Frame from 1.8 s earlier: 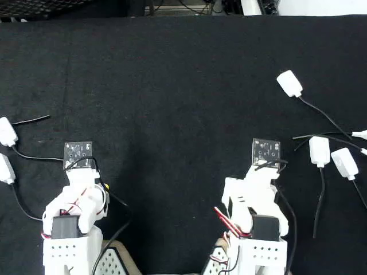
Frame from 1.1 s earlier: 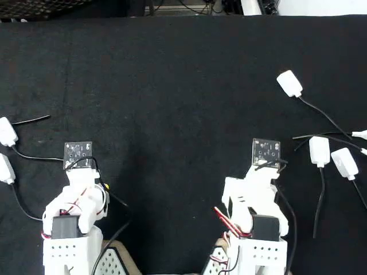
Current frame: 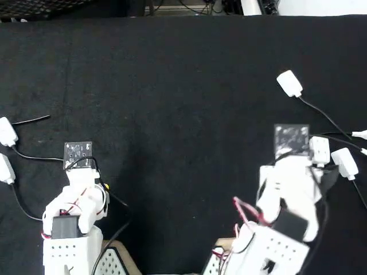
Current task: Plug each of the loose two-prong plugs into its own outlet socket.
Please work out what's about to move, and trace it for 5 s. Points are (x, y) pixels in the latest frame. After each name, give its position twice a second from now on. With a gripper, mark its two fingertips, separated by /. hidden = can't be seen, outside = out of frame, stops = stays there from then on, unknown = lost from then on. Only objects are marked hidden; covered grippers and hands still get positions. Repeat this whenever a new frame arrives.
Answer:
white outlet socket with black cord: (319, 151) hidden hidden hidden hidden hidden hidden hidden (331, 155) (331, 155) (327, 155)
right gripper: (305, 166)/(337, 167) (311, 161)/(341, 165) (316, 155)/(346, 162) (316, 154)/(346, 161) (317, 154)/(346, 161) (319, 154)/(346, 161) (323, 155)/(347, 161) (327, 152)/(347, 160) (325, 142)/(345, 149) (288, 129)/(307, 126) (211, 142)/(224, 128)

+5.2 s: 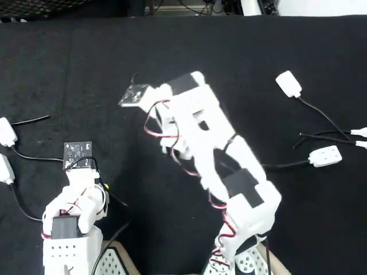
left gripper: (106, 187)/(99, 188) (106, 187)/(99, 188) (97, 182)/(90, 183) (87, 176)/(79, 177) (46, 162)/(35, 166) outside outside outside outside outside outside
right gripper: (175, 153)/(185, 136) (167, 166)/(175, 148) (166, 168)/(173, 149) (167, 167)/(173, 148) stops

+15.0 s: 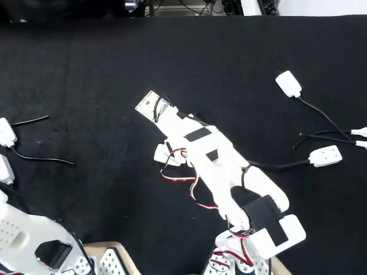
white outlet socket with black cord: (169, 155) (169, 155) (165, 170) hidden (165, 170) (165, 170) hidden hidden hidden (165, 170) hidden
white two-prong plug with black cord: hidden hidden hidden (45, 161) (78, 142) hidden hidden hidden (121, 135) (122, 135) (124, 136)
left gripper: outside outside outside (45, 153)/(36, 162) (81, 133)/(70, 140) (116, 130)/(105, 136) (129, 131)/(118, 137) (129, 131)/(117, 137) (129, 131)/(117, 137) (130, 131)/(118, 137) (132, 133)/(120, 139)
right gripper: (167, 164)/(173, 146) (167, 164)/(173, 146) (164, 179)/(173, 155) (156, 180)/(162, 167) (140, 180)/(144, 173) (137, 179)/(140, 174) (137, 173)/(140, 169) (137, 165)/(140, 160) (137, 156)/(140, 152) (138, 162)/(141, 157) (137, 157)/(141, 153)

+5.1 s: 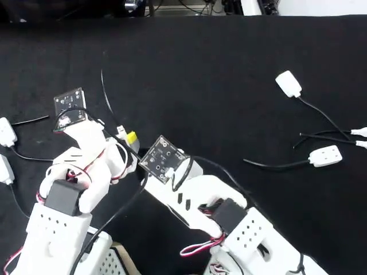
white two-prong plug with black cord: (124, 137) (124, 136) (126, 138) (134, 142) (133, 164) (133, 172) (135, 176) stops
left gripper: (132, 133)/(120, 140) (133, 132)/(121, 139) (135, 132)/(124, 142) (134, 138)/(126, 146) (125, 142)/(117, 150) (111, 142)/(103, 148) (96, 141)/(88, 145) (89, 141)/(81, 144) (95, 143)/(87, 145) (100, 145)/(92, 146) (83, 139)/(73, 140)
right gripper: (137, 156)/(140, 151) (138, 151)/(141, 146) (139, 147)/(142, 142) (141, 151)/(145, 145) (150, 152)/(154, 145) (151, 159)/(155, 152) (149, 168)/(153, 161) (150, 172)/(154, 165) (153, 168)/(157, 162) (155, 165)/(159, 158) (175, 155)/(180, 150)

